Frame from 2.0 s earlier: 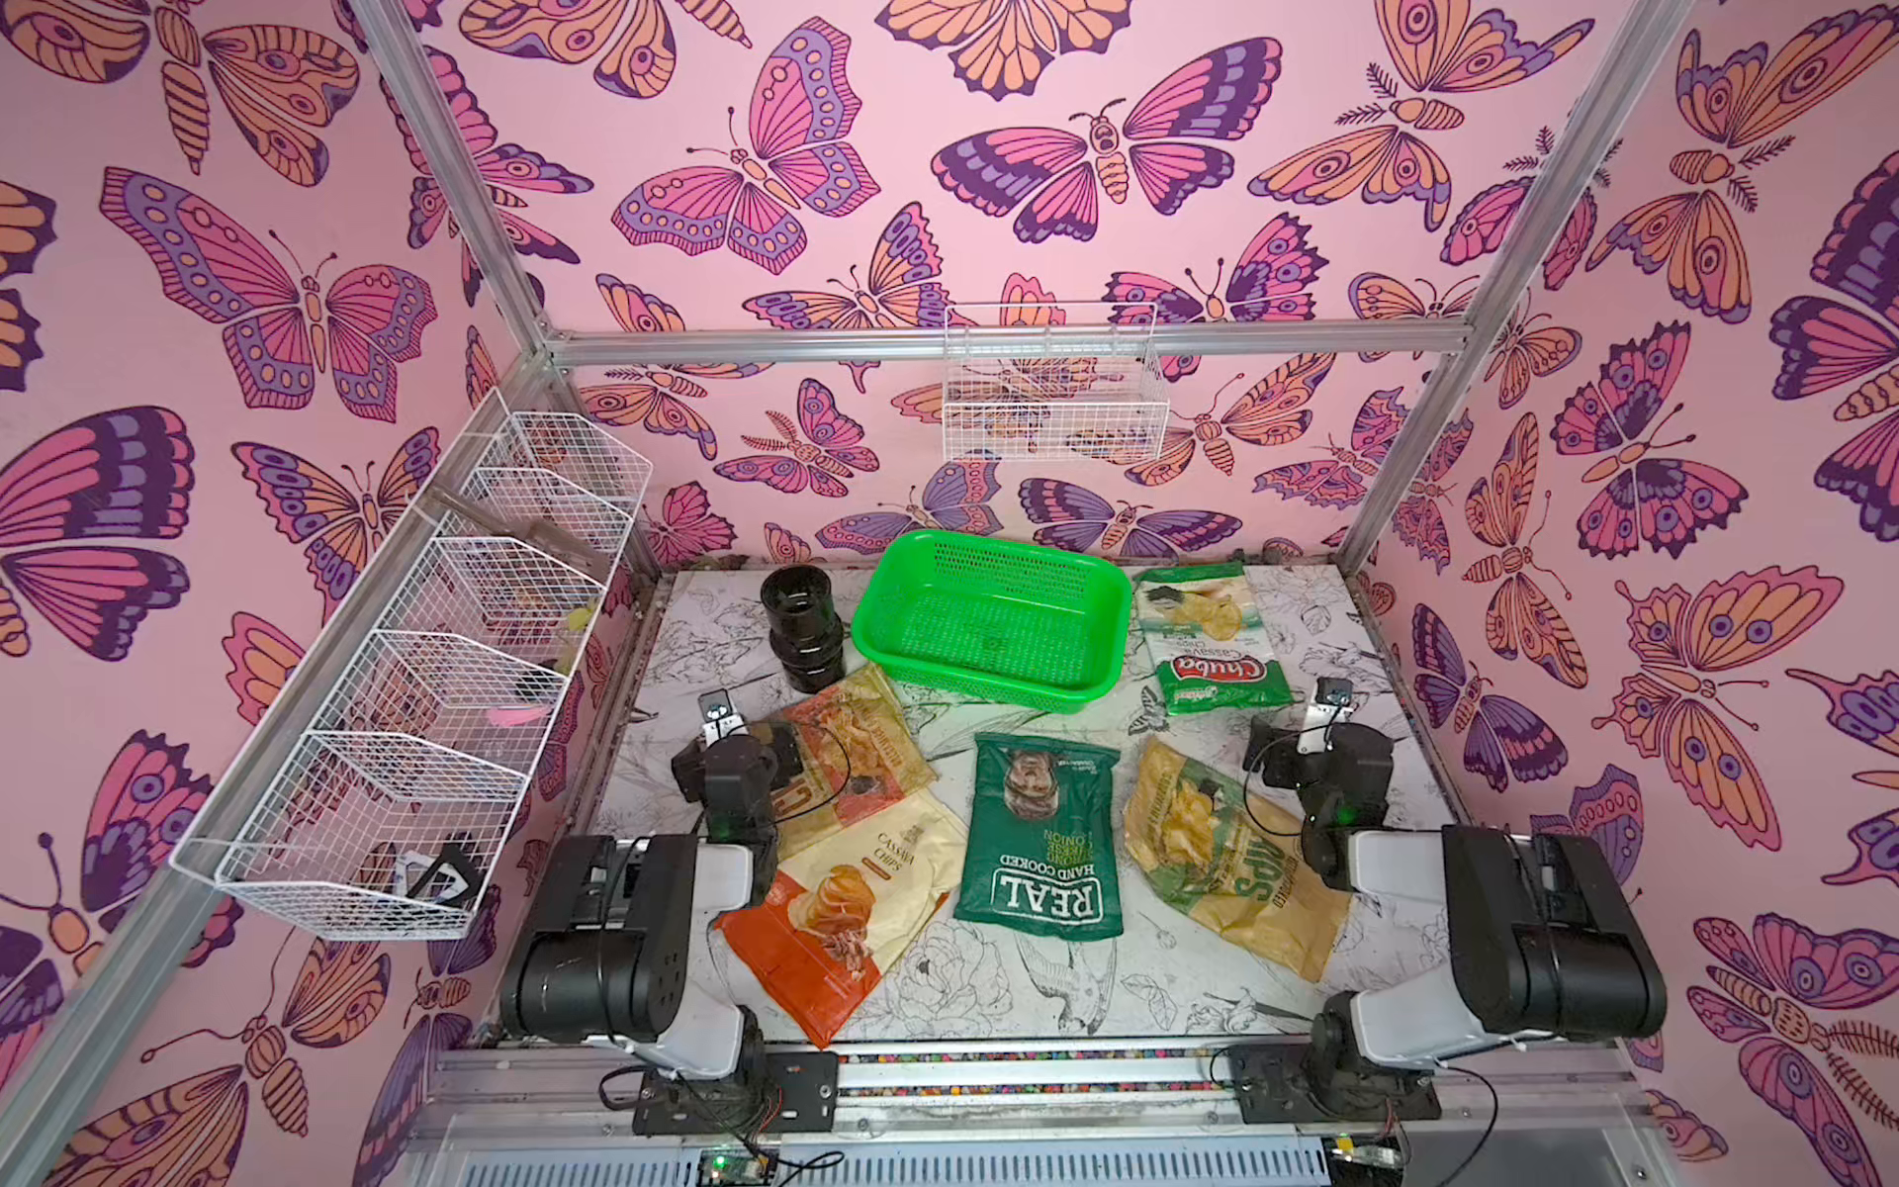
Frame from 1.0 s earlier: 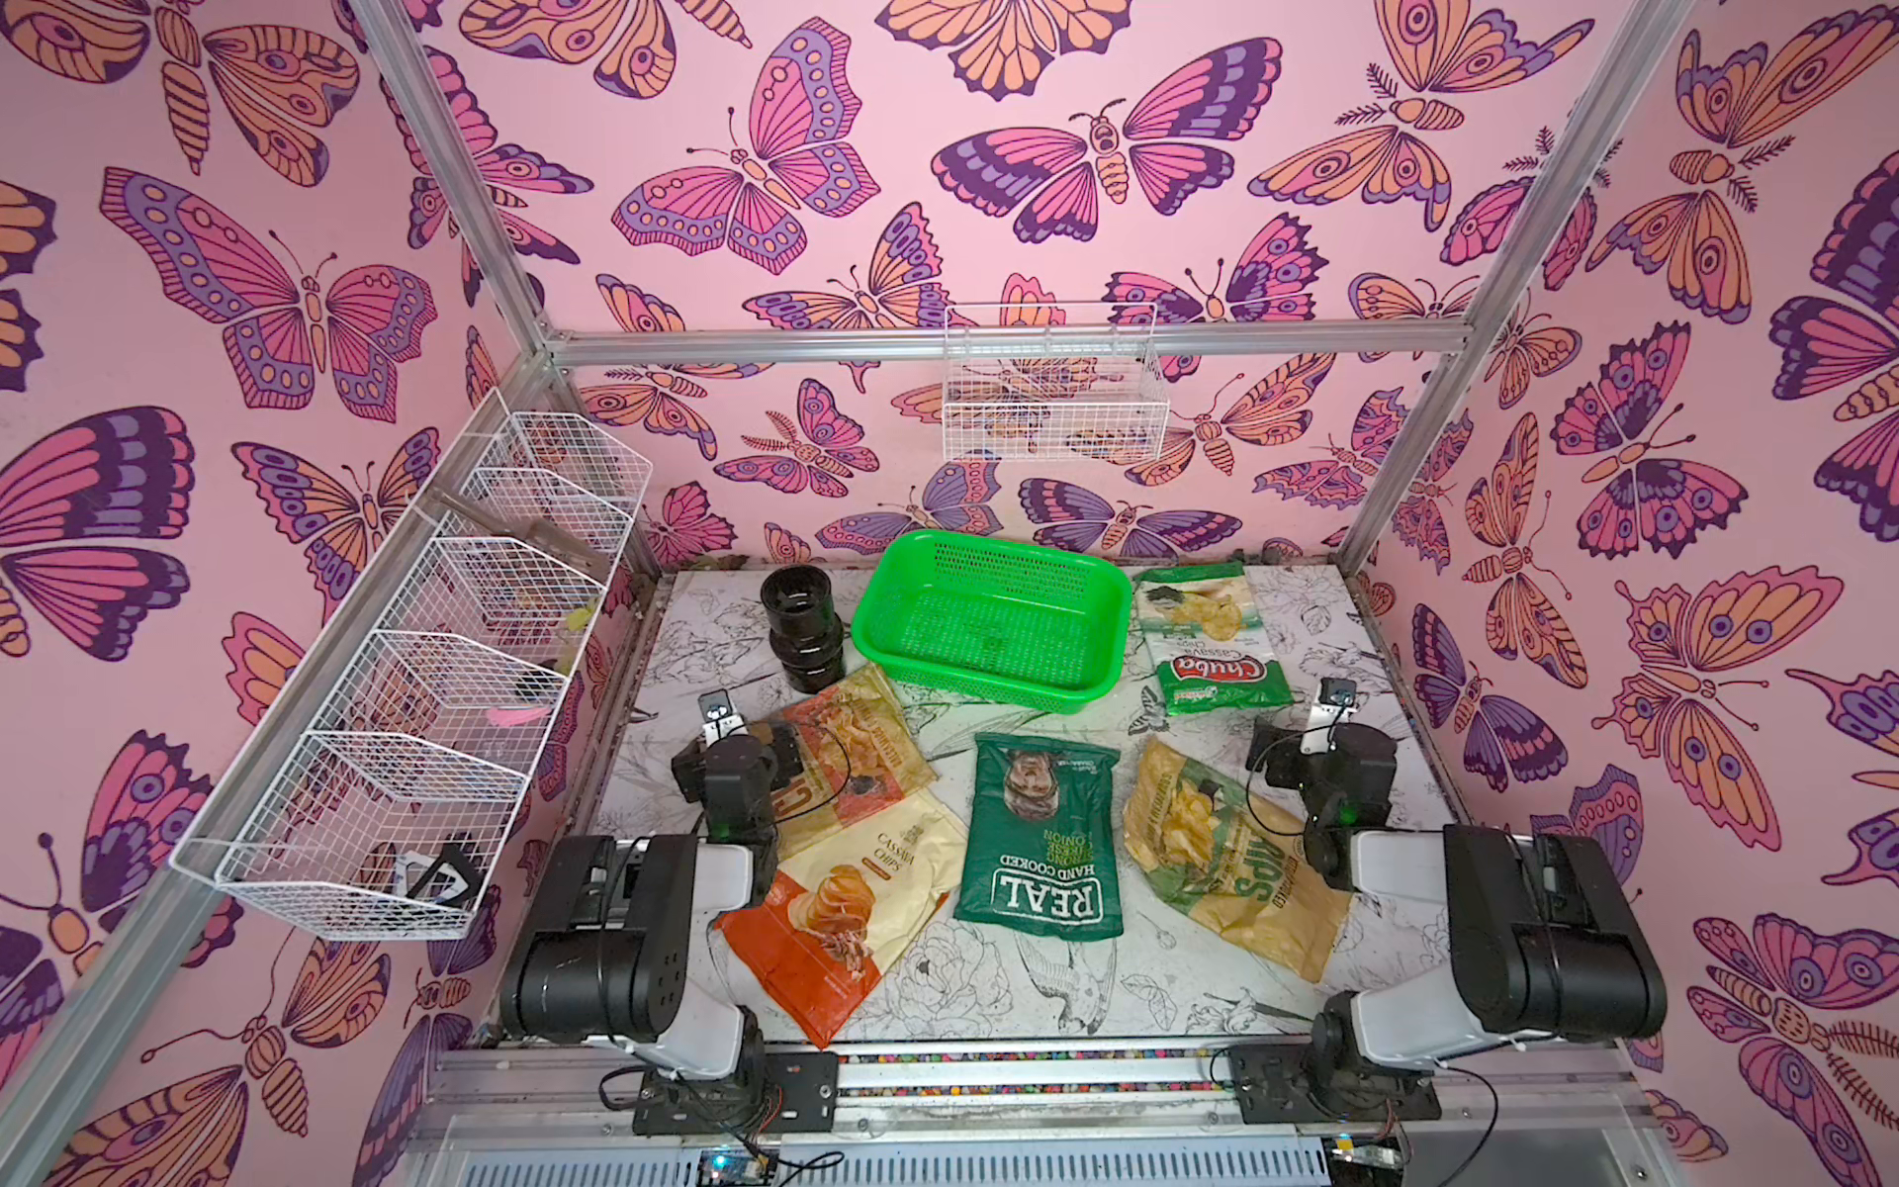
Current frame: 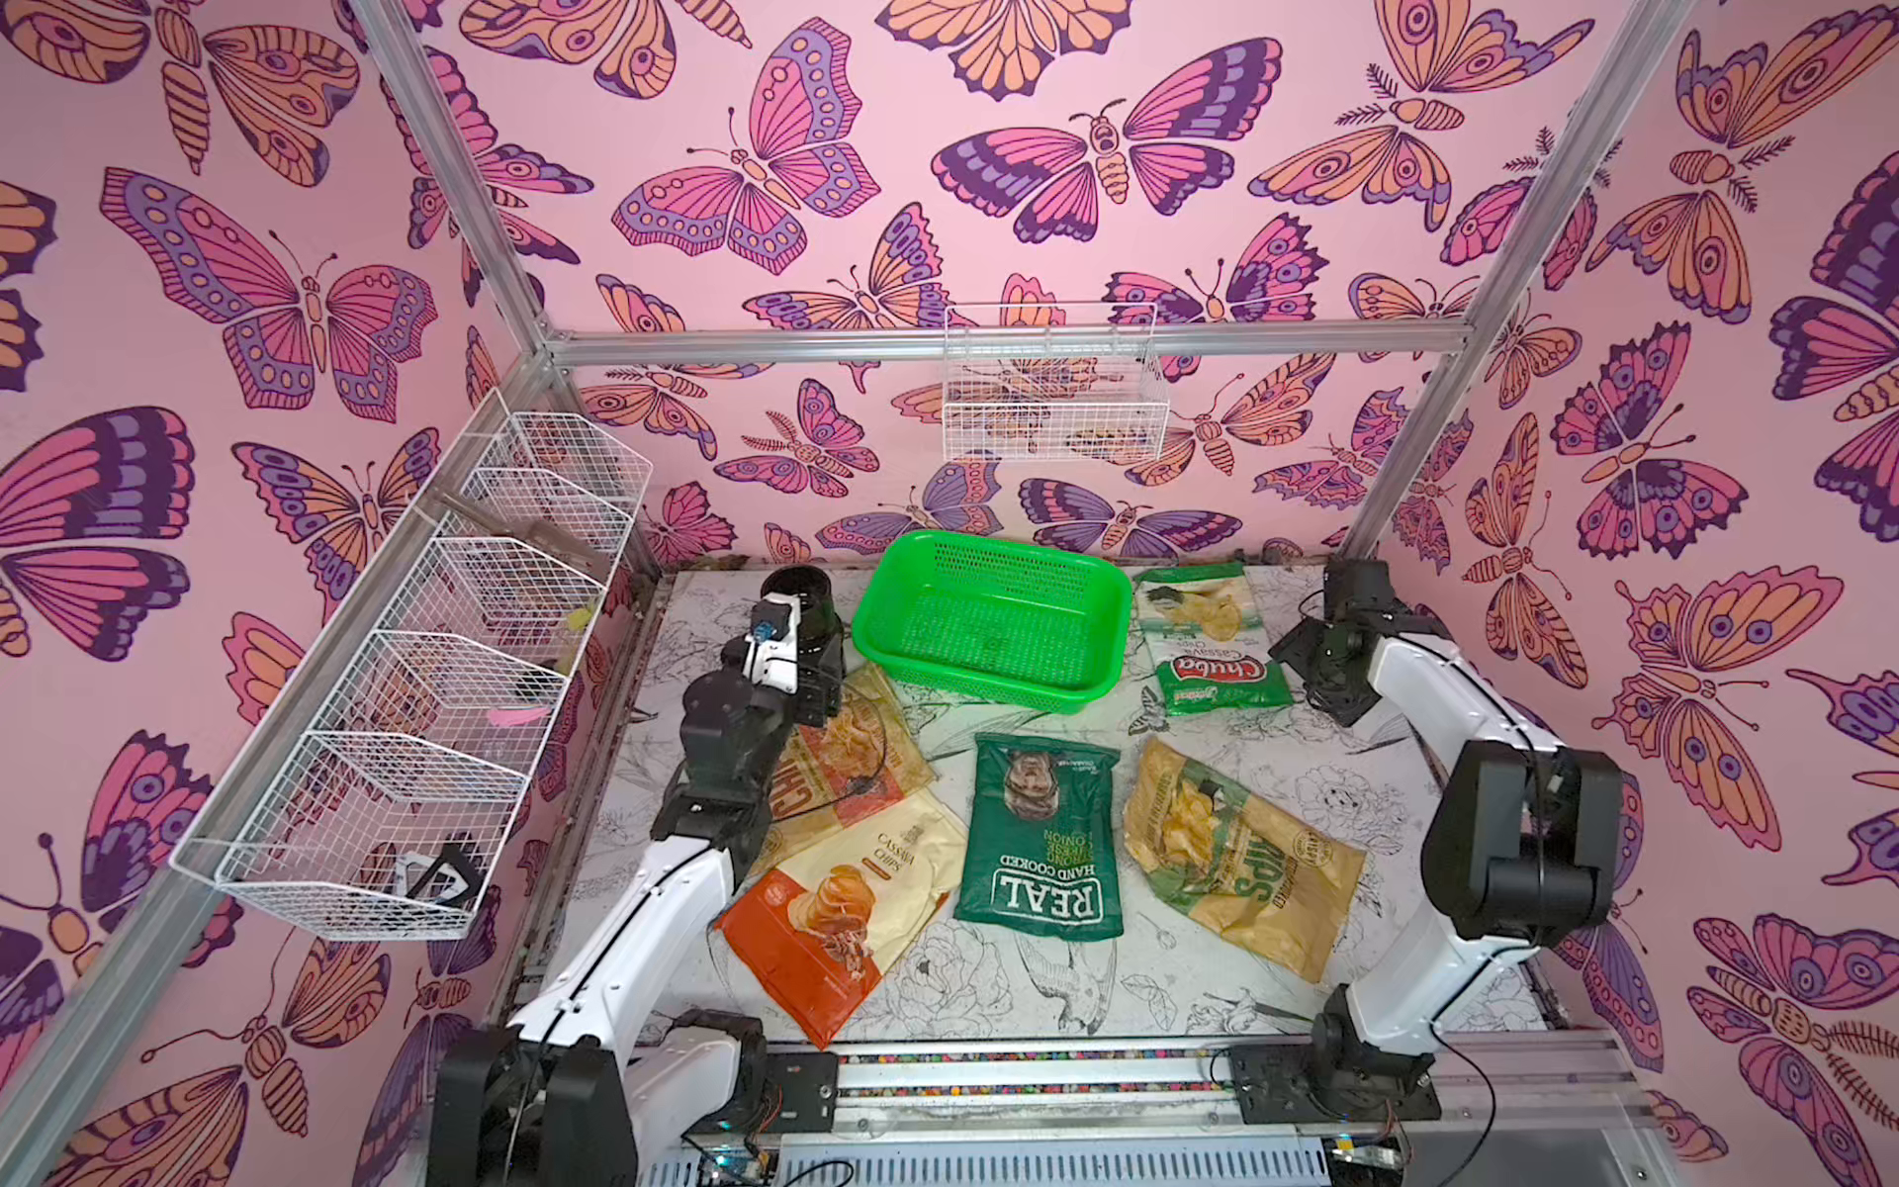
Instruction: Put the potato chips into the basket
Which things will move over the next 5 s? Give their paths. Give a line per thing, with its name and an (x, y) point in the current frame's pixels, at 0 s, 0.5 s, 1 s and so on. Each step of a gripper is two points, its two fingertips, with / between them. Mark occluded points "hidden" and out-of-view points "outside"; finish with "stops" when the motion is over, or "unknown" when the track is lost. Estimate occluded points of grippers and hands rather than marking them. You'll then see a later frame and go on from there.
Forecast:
green and white Chuba chips bag: (1211, 638) (1211, 638) (1211, 638) (1206, 640) (1216, 634) (1209, 588) (1125, 546) (1018, 567) (982, 614) (995, 620) (997, 632)
robot's left gripper: (772, 624)/(836, 638) (897, 641)/(940, 681) (945, 680)/(979, 731) (961, 701)/(991, 756) (946, 695)/(976, 745) (909, 660)/(948, 705) (851, 619)/(903, 655) (832, 613)/(886, 646) stops
robot's right gripper: (1286, 659)/(1331, 704) (1263, 667)/(1299, 709) (1245, 669)/(1278, 709) (1219, 684)/(1233, 700) (1249, 686)/(1250, 686) (1240, 624)/(1241, 624) (1157, 580)/(1159, 580) (1066, 592)/(1067, 592) (1025, 619)/(1026, 620) (1050, 631)/(1051, 631) (1055, 615)/(1085, 614)

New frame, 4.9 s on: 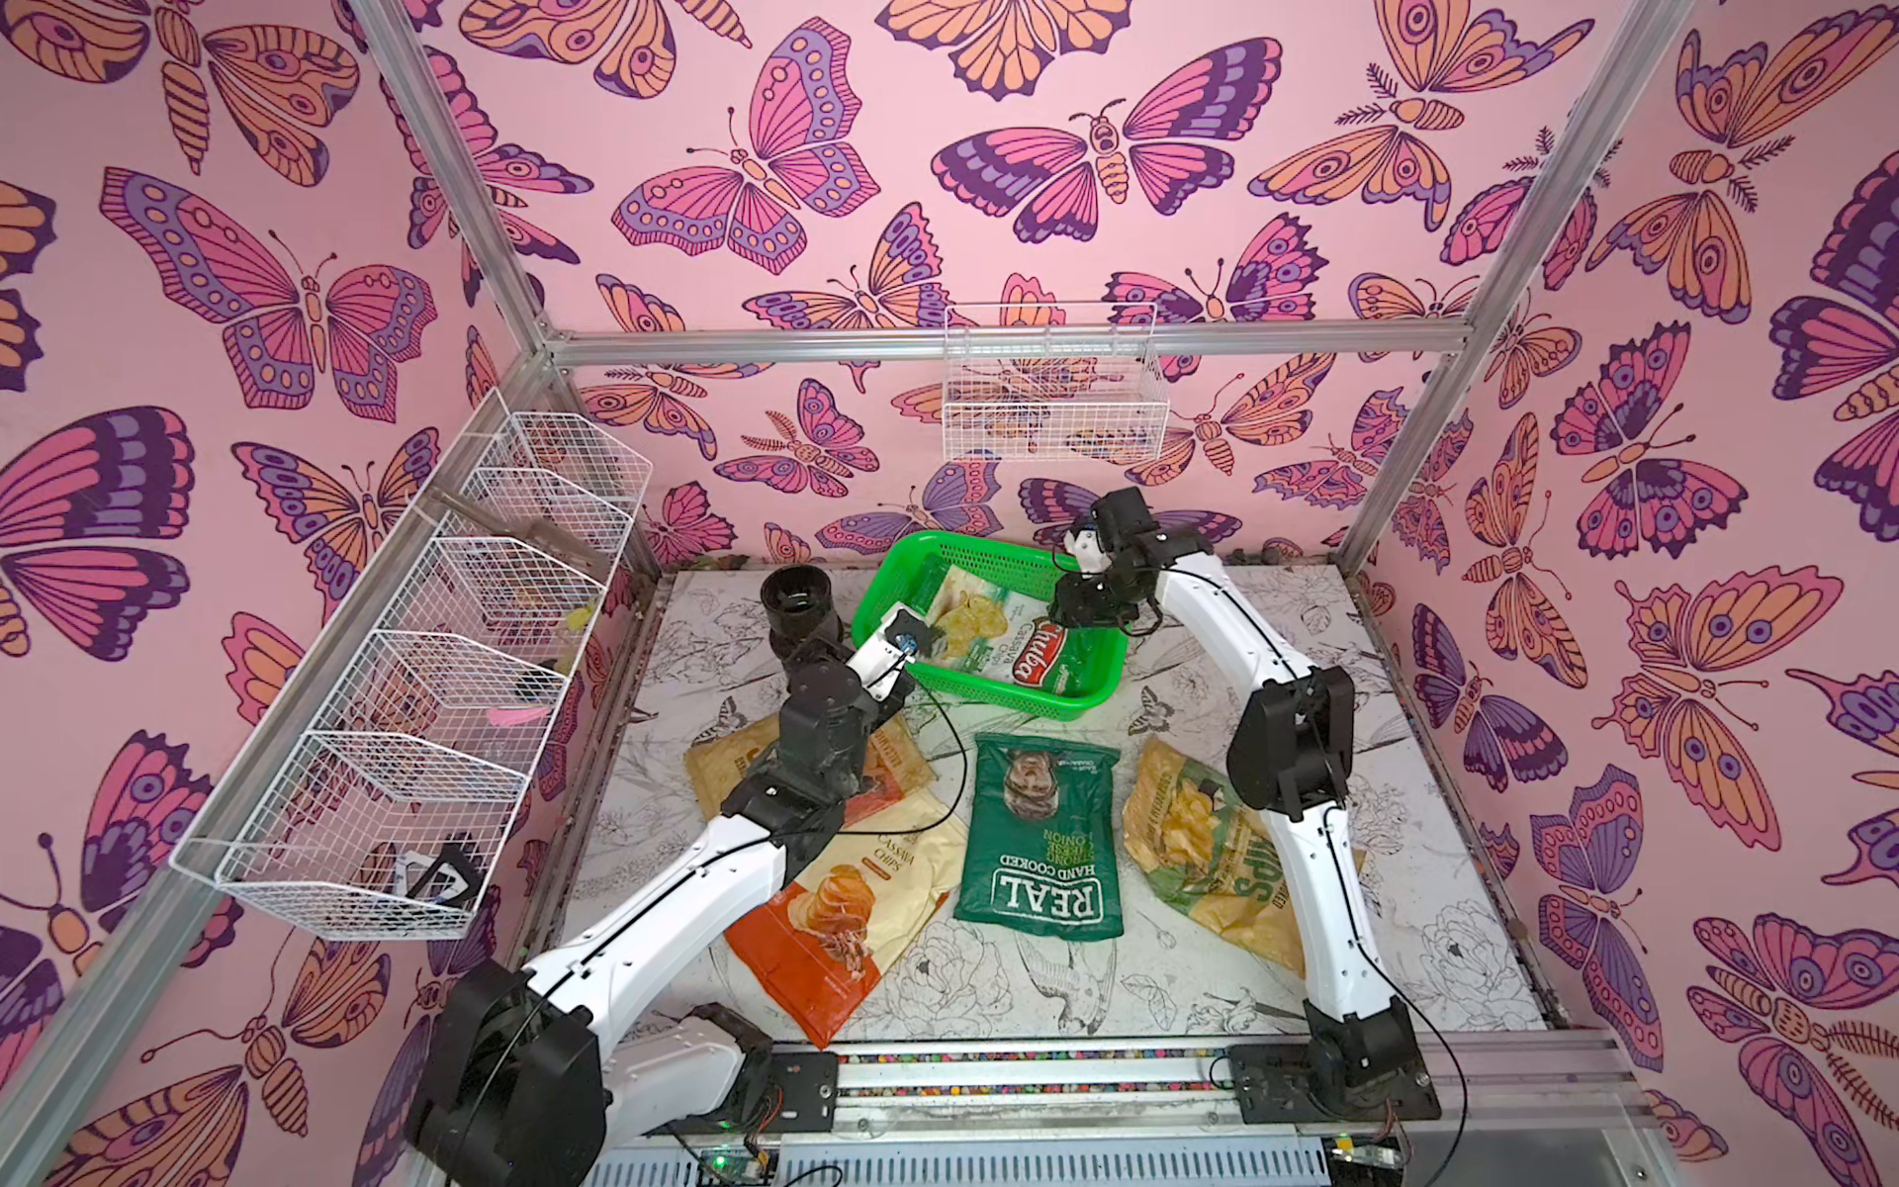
tan and green chips bag: (1240, 855) (1240, 855) (1240, 855) (1240, 855) (1240, 855) (1240, 855) (1240, 855) (1261, 837) (1234, 831) (1234, 831) (1233, 811)
robot's left gripper: (830, 614)/(884, 648) (842, 626)/(894, 661) (916, 643)/(964, 679) (1009, 639)/(1060, 651) (1104, 738)/(1153, 748) (1104, 753)/(1152, 763) (1113, 796)/(1150, 805) (1191, 765)/(1192, 765) (1229, 654)/(1241, 656) (1108, 772)/(1144, 776) (1140, 783)/(1142, 783)
robot's right gripper: (1049, 618)/(1078, 618) (1038, 629)/(1071, 625) (1132, 629)/(1170, 636) (1180, 641)/(1219, 652) (1230, 645)/(1271, 659) (1248, 642)/(1290, 658) (1247, 635)/(1288, 652) (1267, 631)/(1310, 648) (1354, 610)/(1401, 634) (1347, 618)/(1392, 641) (1336, 616)/(1381, 638)

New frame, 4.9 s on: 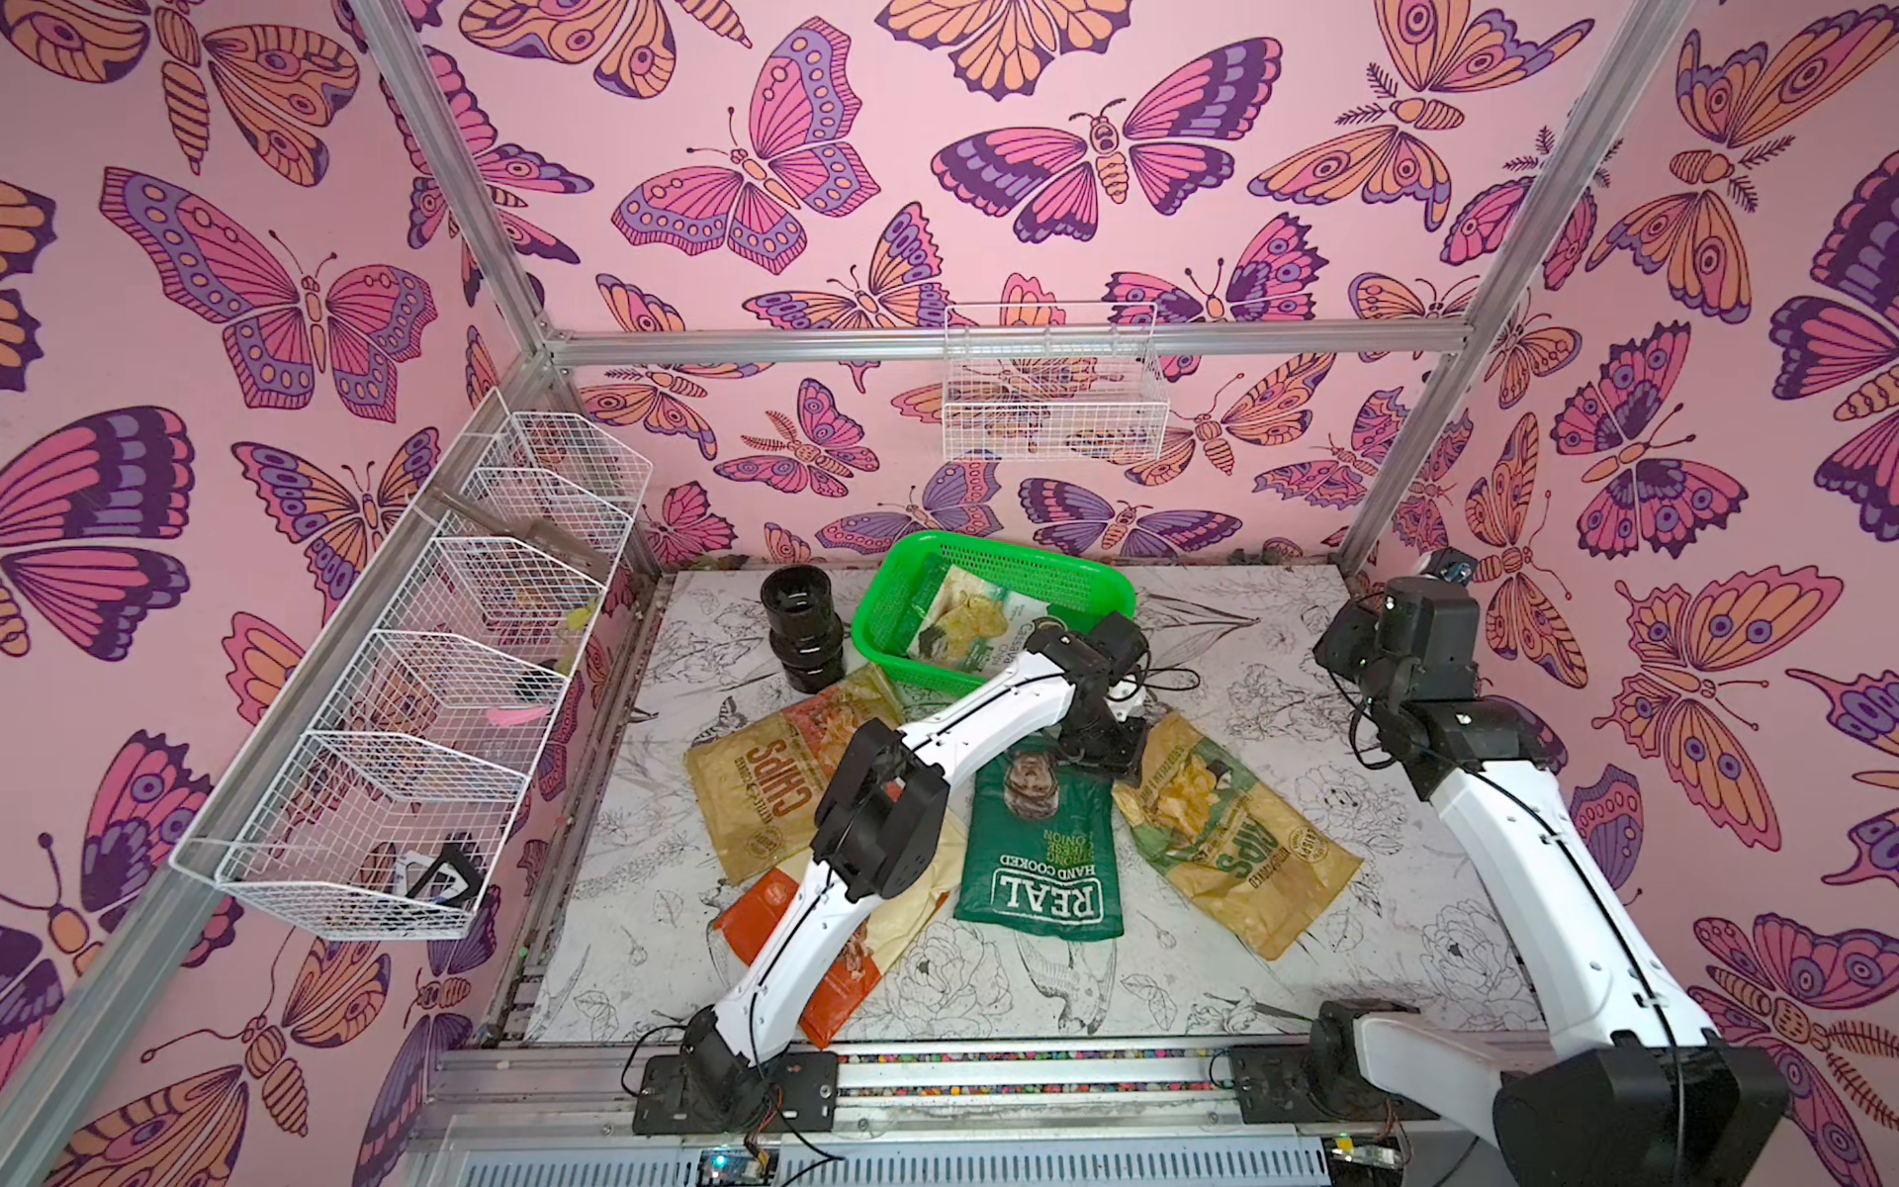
tan and green chips bag: (1234, 831) (1230, 733) (1200, 661) (1149, 604) (1098, 591) (1046, 586) (1006, 602) (979, 617) (977, 617) (979, 617) (1006, 629)
robot's left gripper: (1119, 782)/(1143, 786) (1227, 727)/(1229, 727) (1224, 594)/(1226, 594) (1167, 553)/(1168, 553) (1020, 558)/(1021, 558) (960, 566)/(961, 566) (912, 594)/(913, 594) (882, 618)/(908, 623) (872, 538)/(907, 545) (840, 597)/(875, 606) (826, 571)/(863, 579)
robot's right gripper: (1338, 615)/(1383, 638) (1339, 615)/(1383, 637) (1354, 609)/(1399, 634) (1341, 611)/(1383, 635) (1314, 616)/(1353, 639) (1296, 620)/(1333, 643) (1282, 623)/(1318, 645) (1243, 619)/(1279, 637) (1048, 602)/(1085, 604) (997, 615)/(1030, 614) (1039, 629)/(1073, 629)

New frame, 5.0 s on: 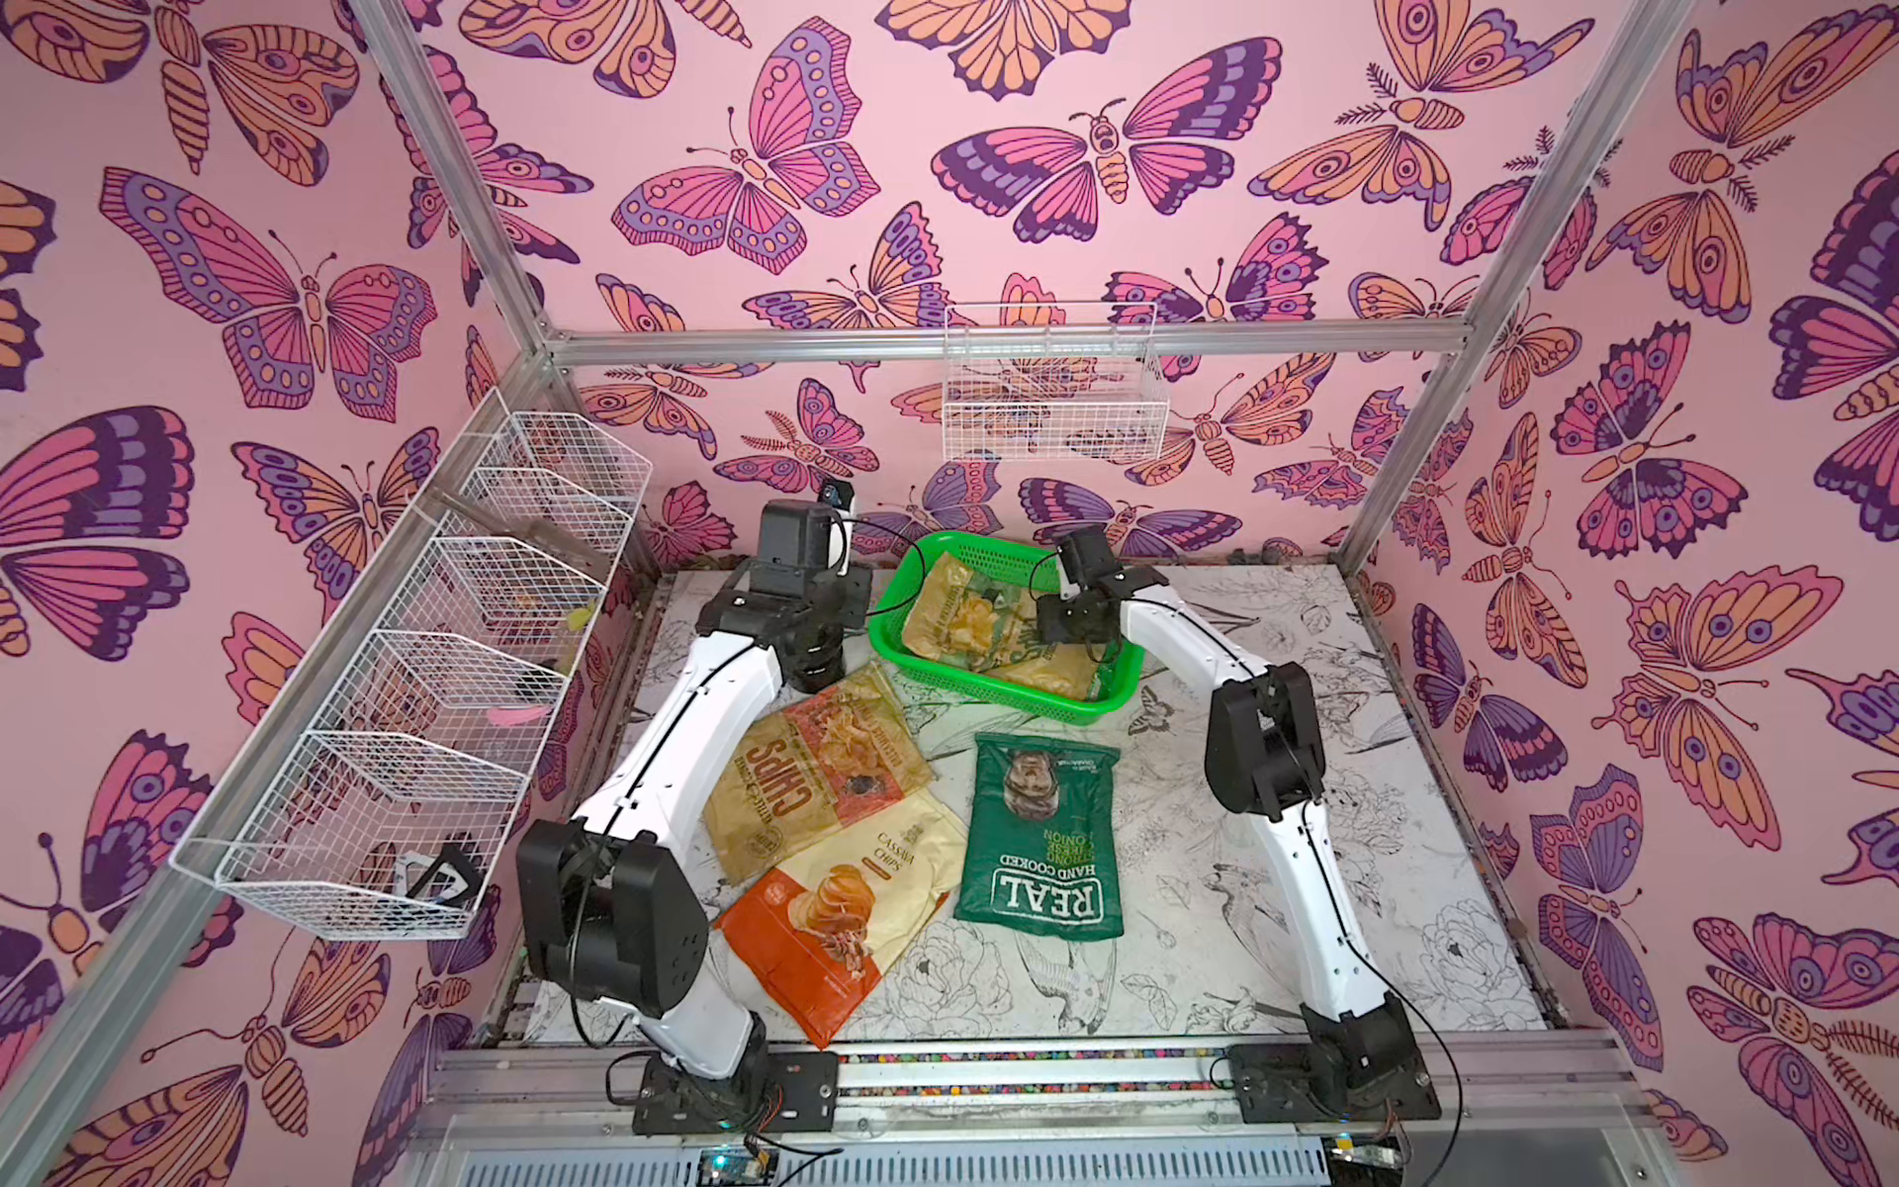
dark green REAL chips bag: (1039, 834) (1039, 834) (1039, 834) (1039, 834) (1042, 834) (1048, 834) (1056, 814) (1054, 750) (1042, 652) (1013, 610) (988, 606)
robot's left gripper: (826, 571)/(863, 579) (821, 573)/(863, 582) (810, 571)/(854, 582) (862, 639)/(899, 674) (893, 672)/(922, 720) (893, 663)/(923, 711) (873, 638)/(908, 682) (865, 631)/(902, 673) stops
robot's right gripper: (1039, 629)/(1073, 629) (1023, 622)/(1058, 622) (1017, 656)/(1056, 648) (1019, 813)/(1052, 793) (1019, 839)/(1038, 826) (1031, 832)/(1037, 828) (1044, 778)/(1049, 778) (1035, 729)/(1039, 731) (1046, 607)/(1050, 610) (1026, 589)/(1027, 594) (995, 555)/(997, 568)

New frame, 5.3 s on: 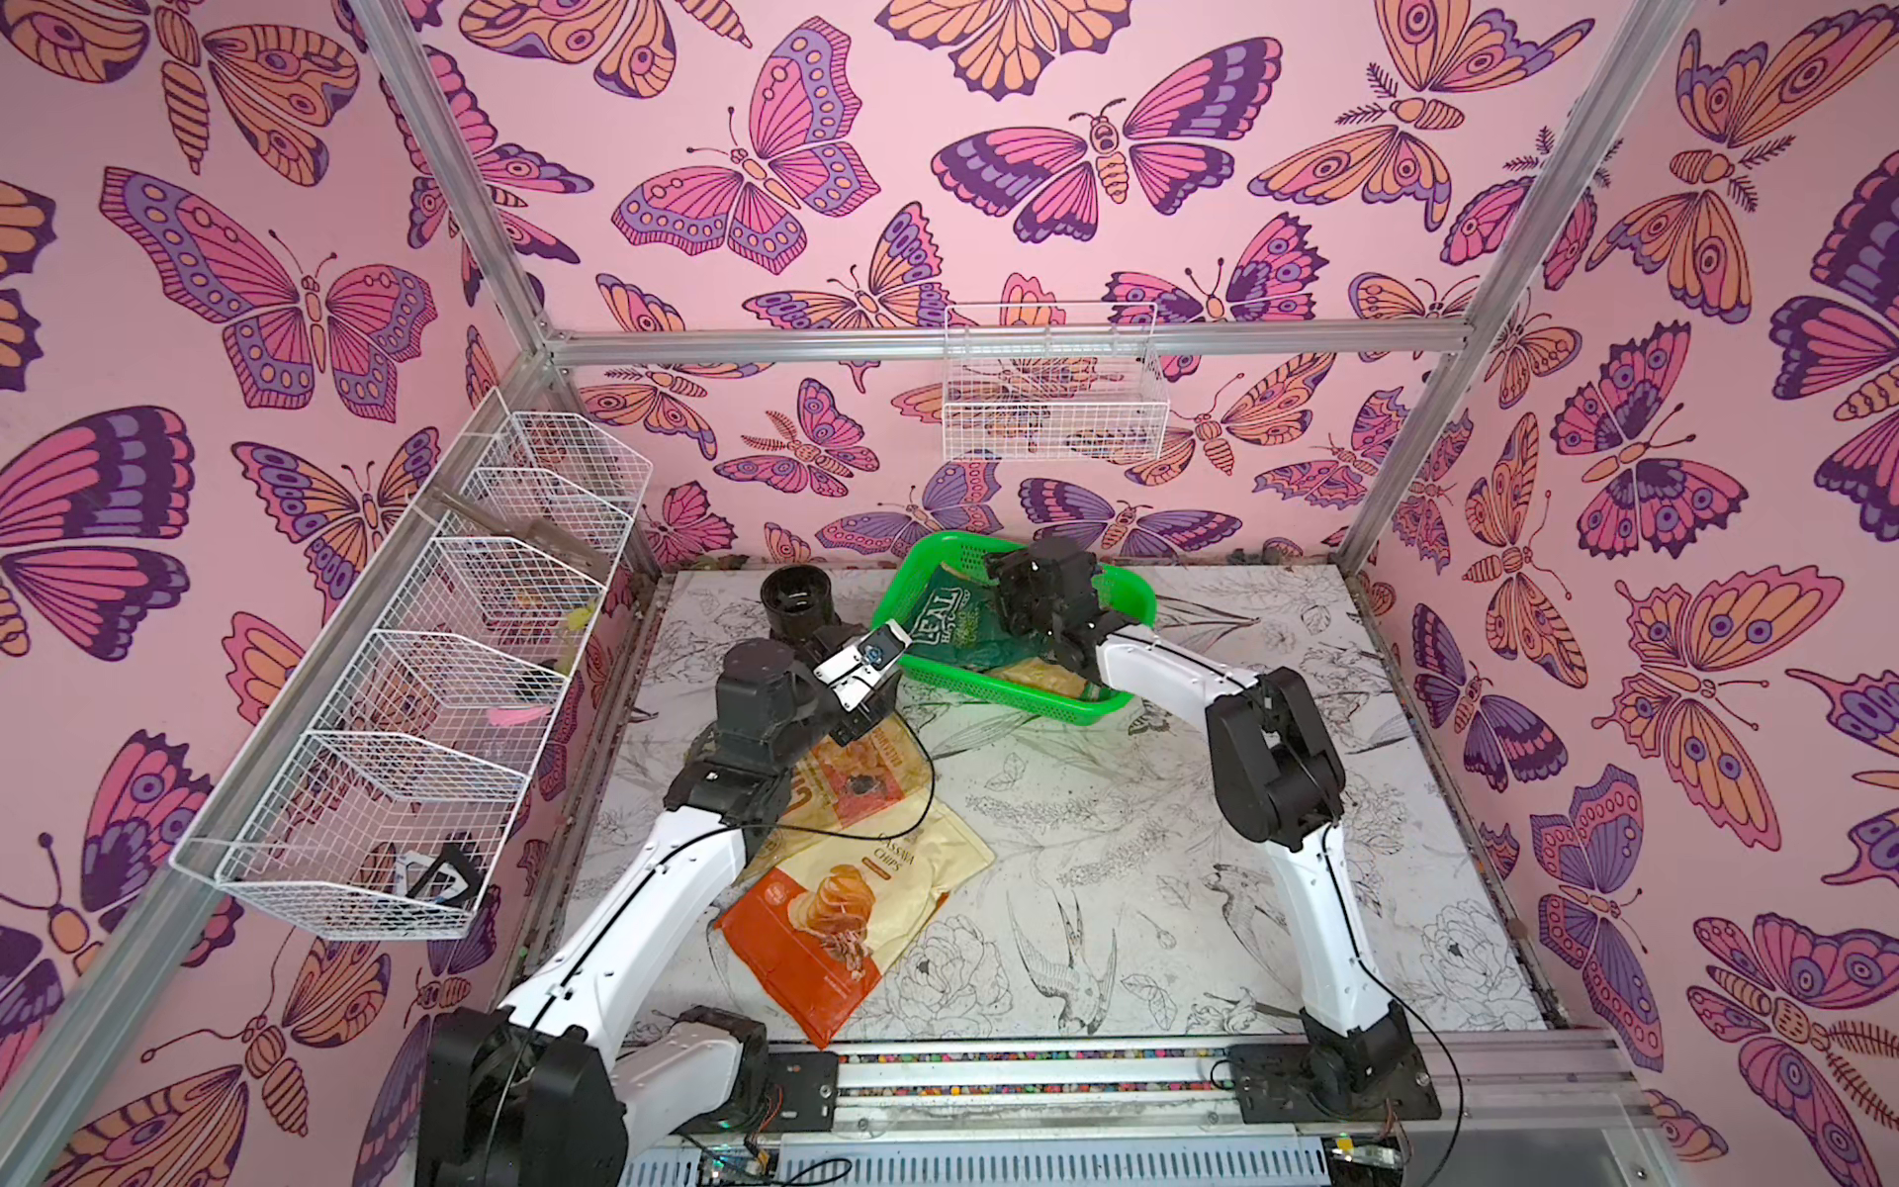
robot's left gripper: (858, 628)/(896, 672) (857, 628)/(896, 671) (856, 626)/(895, 670) (857, 626)/(895, 671) (855, 624)/(898, 674) (837, 626)/(892, 672) (823, 638)/(872, 643) (818, 738)/(875, 723) (794, 796)/(844, 770) (828, 791)/(832, 789) (826, 789)/(830, 788)
robot's right gripper: (985, 557)/(992, 590) (981, 544)/(998, 573) (1039, 640)/(1071, 655) (980, 578)/(1013, 582) (975, 611)/(1010, 617) (1014, 532)/(1054, 540) (1077, 674)/(1118, 683) (1087, 674)/(1129, 681) (1075, 675)/(1115, 684) (1060, 691)/(1097, 702) (1071, 685)/(1105, 699)

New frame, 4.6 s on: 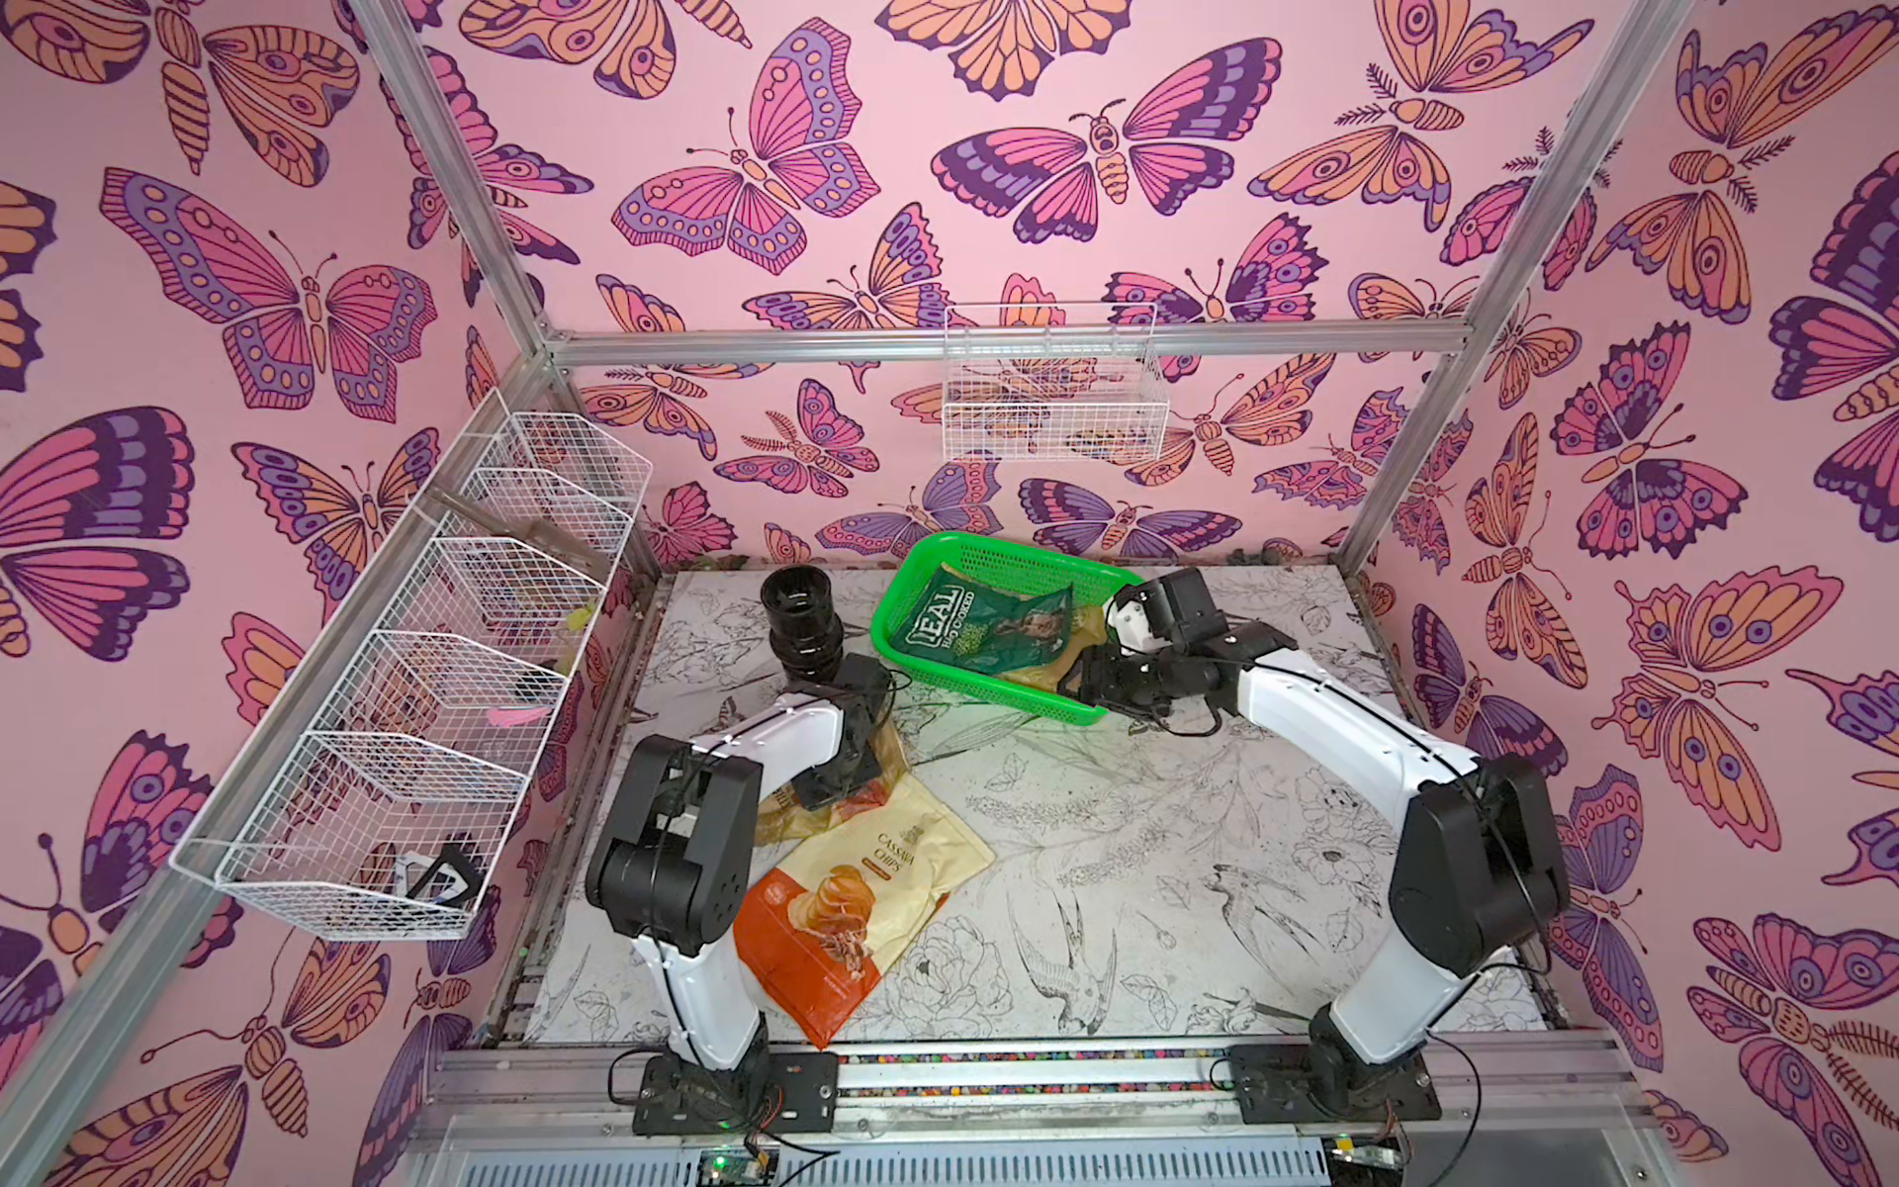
tan and red chips bag: (792, 763) (790, 732) (788, 701) (817, 673) (895, 648) (972, 624) (1012, 612) (1025, 611) (1031, 621) (1022, 623) (1015, 623)
robot's left gripper: (827, 791)/(832, 789) (820, 789)/(825, 787) (800, 755)/(805, 752) (810, 694)/(816, 692) (873, 657)/(878, 657) (967, 638)/(972, 640) (1005, 608)/(1009, 610) (1015, 607)/(1025, 611) (1003, 602)/(1039, 615) (984, 645)/(1021, 649) (981, 649)/(1018, 652)
robot's right gripper: (1059, 688)/(1096, 700) (1072, 681)/(1107, 694) (1072, 680)/(1105, 694) (1080, 676)/(1112, 691) (1115, 671)/(1144, 691) (1130, 667)/(1158, 690) (1138, 664)/(1165, 686) (1162, 657)/(1189, 681) (1164, 656)/(1189, 679) (1081, 638)/(1107, 655) (1039, 596)/(1062, 613)

